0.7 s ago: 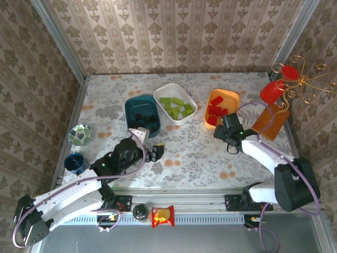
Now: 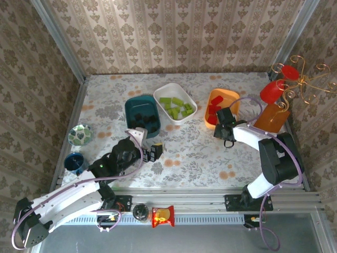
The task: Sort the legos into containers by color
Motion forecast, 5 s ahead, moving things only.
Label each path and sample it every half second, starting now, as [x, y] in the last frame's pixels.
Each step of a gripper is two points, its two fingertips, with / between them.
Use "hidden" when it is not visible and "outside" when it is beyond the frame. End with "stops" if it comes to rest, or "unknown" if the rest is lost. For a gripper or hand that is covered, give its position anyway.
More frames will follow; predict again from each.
robot's left gripper: [143, 138]/[160, 144] [143, 138]/[160, 145] [137, 138]/[155, 144] [133, 140]/[151, 145] [122, 136]/[142, 138] [99, 129]/[119, 124] [92, 132]/[111, 128] [97, 126]/[115, 123] [98, 121]/[116, 119] stops
robot's right gripper: [219, 133]/[229, 135] [216, 135]/[221, 136] [185, 107]/[190, 107] [175, 95]/[189, 95] [190, 117]/[208, 117] [198, 118]/[216, 117] [206, 116]/[224, 118] [208, 117]/[226, 119] [222, 114]/[240, 120] [241, 116]/[261, 122] [231, 119]/[250, 122]

